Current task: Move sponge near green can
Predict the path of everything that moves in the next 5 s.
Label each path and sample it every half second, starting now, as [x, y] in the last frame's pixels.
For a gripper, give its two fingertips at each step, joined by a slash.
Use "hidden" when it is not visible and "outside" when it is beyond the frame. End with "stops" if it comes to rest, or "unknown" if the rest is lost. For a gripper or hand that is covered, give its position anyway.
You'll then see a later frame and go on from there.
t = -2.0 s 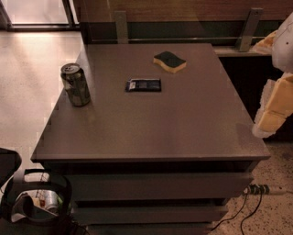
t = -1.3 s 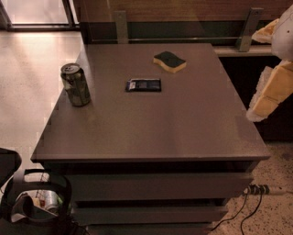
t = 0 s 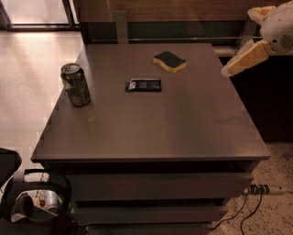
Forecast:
robot gripper: [224, 73]/[249, 12] [212, 69]/[236, 14] [195, 64]/[221, 18] [184, 63]/[209, 24] [177, 66]/[202, 33] [170, 71]/[194, 44] [165, 72]/[185, 55] [165, 70]/[178, 57] stops

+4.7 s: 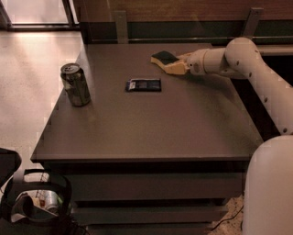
green and yellow sponge: [167, 61] [167, 61] [168, 50] [170, 31] [167, 22] [160, 42] [152, 57] [145, 69] [130, 87] [120, 99] [113, 106]
robot gripper: [165, 69]/[176, 57] [165, 69]/[176, 57] [166, 58]/[178, 45] [168, 41]/[181, 25] [165, 34]/[179, 15] [160, 55]/[172, 34] [154, 70]/[164, 49] [146, 81]/[156, 61] [132, 99]/[141, 80] [121, 111]/[130, 92] [115, 118]/[124, 98]

